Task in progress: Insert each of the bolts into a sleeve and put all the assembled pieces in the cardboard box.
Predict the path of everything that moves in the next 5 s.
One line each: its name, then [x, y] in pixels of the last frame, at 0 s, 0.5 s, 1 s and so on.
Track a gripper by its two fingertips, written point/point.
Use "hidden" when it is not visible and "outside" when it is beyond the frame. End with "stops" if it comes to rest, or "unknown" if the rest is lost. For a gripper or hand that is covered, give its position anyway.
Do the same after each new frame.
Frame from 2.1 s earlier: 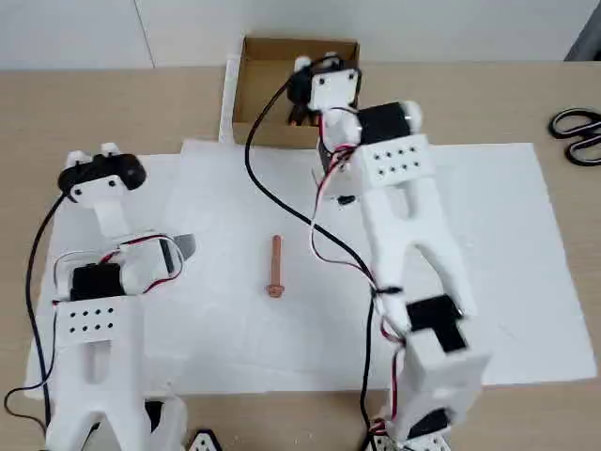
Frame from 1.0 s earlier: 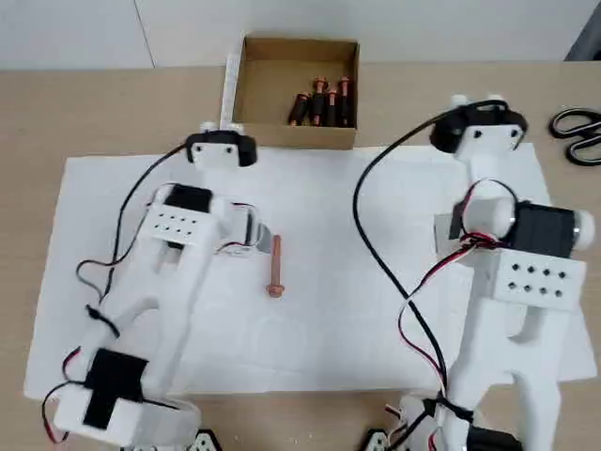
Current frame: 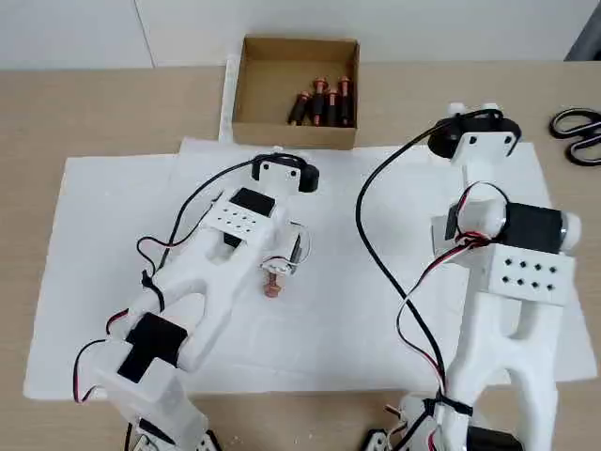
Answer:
copper bolt: [274, 267] [271, 267] [269, 267] [269, 262] [269, 257] [268, 211] [265, 206] [267, 214] [270, 218] stops
left gripper: [269, 258]/[283, 260] [266, 256]/[279, 259] [265, 254]/[276, 257] [266, 250]/[278, 253] [267, 246]/[279, 250] [268, 201]/[277, 208] [268, 199]/[271, 210] [270, 207]/[269, 223] [267, 205]/[265, 231] [260, 208]/[264, 228] [253, 219]/[265, 218]
right gripper: [434, 233]/[467, 235] [434, 233]/[467, 234] [434, 232]/[467, 234] [434, 232]/[467, 234] [434, 232]/[467, 234] [434, 232]/[467, 234] [434, 232]/[467, 234] [432, 231]/[465, 233] [424, 231]/[457, 232] [420, 232]/[452, 231] [420, 232]/[452, 232]

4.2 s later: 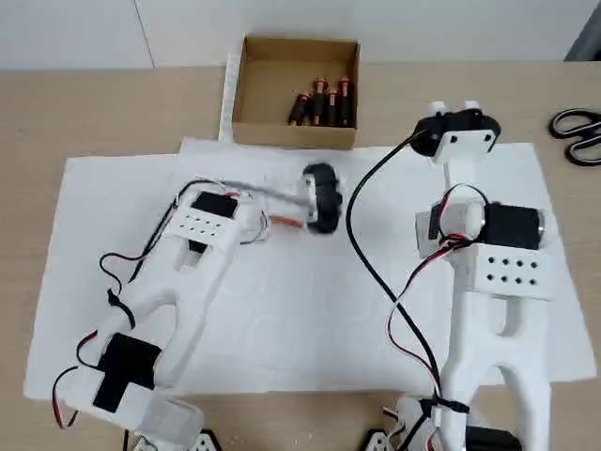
copper bolt: [270, 219] [270, 219] [270, 219] [270, 221] [266, 230] [239, 232] [239, 236] [239, 240] [235, 218] [232, 171] [234, 129]
left gripper: [265, 202]/[263, 234] [257, 212]/[264, 224] [250, 223]/[266, 214] [246, 231]/[266, 209] [254, 231]/[263, 220] [236, 223]/[247, 225] [236, 225]/[247, 229] [237, 228]/[248, 232] [233, 207]/[245, 211] [228, 158]/[240, 162] [229, 113]/[243, 116]
right gripper: [420, 232]/[452, 231] [420, 232]/[452, 231] [420, 232]/[452, 232] [420, 232]/[452, 232] [420, 232]/[452, 232] [420, 232]/[452, 232] [420, 232]/[452, 232] [420, 232]/[452, 232] [425, 232]/[454, 232] [446, 236]/[467, 236] [440, 252]/[467, 249]

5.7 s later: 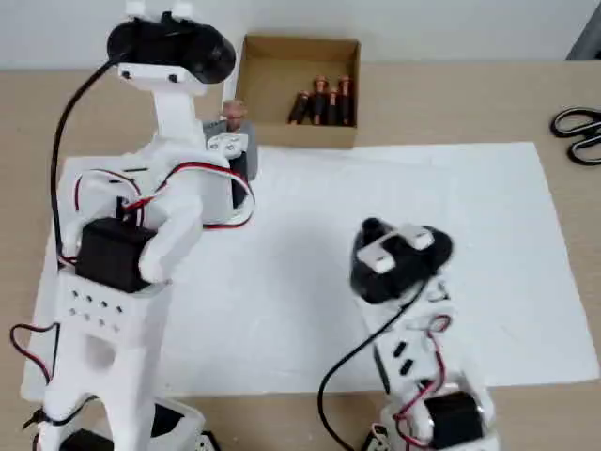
copper bolt: [236, 137] [300, 165] [297, 179] [313, 192] [315, 203] [318, 213] [317, 223] [318, 237] [320, 247] [322, 256] [324, 262]
black sleeve: [372, 235] [332, 253] [331, 254] [325, 259] [324, 259] [324, 259] [323, 260] [323, 260] [323, 260] [323, 260] [322, 246]
left gripper: [227, 122]/[243, 123] [295, 150]/[311, 153] [290, 165]/[306, 166] [305, 178]/[322, 179] [308, 188]/[325, 190] [310, 199]/[327, 200] [308, 210]/[325, 211] [306, 223]/[325, 225] [301, 230]/[329, 235] [268, 221]/[307, 225] [205, 198]/[254, 198]
right gripper: [360, 240]/[383, 232] [319, 253]/[343, 246] [317, 254]/[341, 247] [312, 260]/[335, 252] [311, 260]/[334, 252] [311, 260]/[334, 252] [310, 261]/[334, 252] [310, 261]/[333, 253] [310, 261]/[333, 253] [310, 261]/[333, 252] [309, 246]/[332, 238]

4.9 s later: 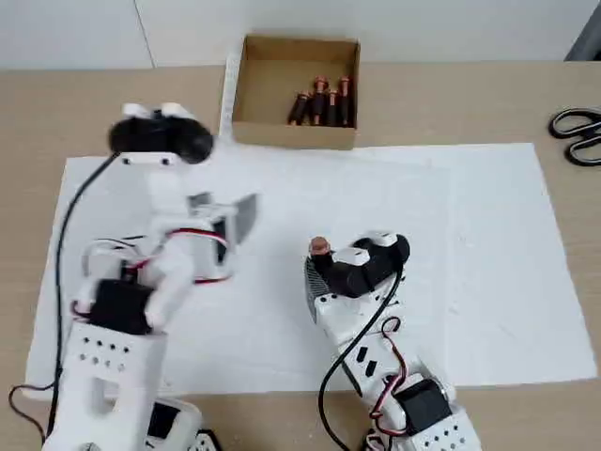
copper bolt: [324, 262] hidden hidden hidden hidden hidden [310, 125] stops
black sleeve: [323, 260] [316, 191] [310, 122] [299, 90] [292, 92] [297, 111] [302, 126] stops
assembled copper bolt with black sleeve: [299, 110] hidden hidden hidden hidden hidden [280, 107] [283, 108] [286, 108] stops
left gripper: [208, 195]/[257, 195] [194, 211]/[242, 213] [180, 228]/[226, 231] [176, 239]/[221, 243] [177, 241]/[222, 245] [177, 241]/[222, 245] [177, 241]/[222, 245] [153, 217]/[206, 218] [159, 229]/[209, 231] [164, 241]/[213, 243] [169, 248]/[216, 251]
right gripper: [310, 259]/[333, 252] [304, 191]/[326, 184] [299, 123]/[318, 116] [288, 91]/[307, 85] [282, 93]/[303, 88] [290, 85]/[316, 78] [318, 49]/[350, 40] [334, 71]/[377, 57] [379, 159]/[423, 148] [424, 246]/[470, 240] [408, 267]/[446, 261]

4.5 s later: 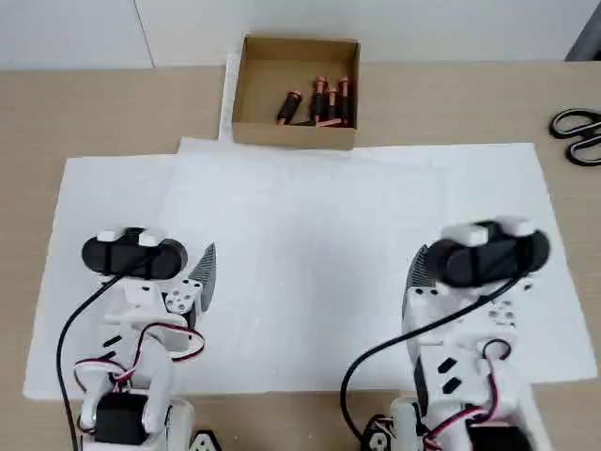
left gripper: [164, 241]/[213, 243] [169, 248]/[216, 251] [174, 255]/[219, 258] stops
right gripper: [424, 246]/[470, 240] [408, 267]/[446, 261] [393, 287]/[423, 283] [387, 295]/[413, 291] stops

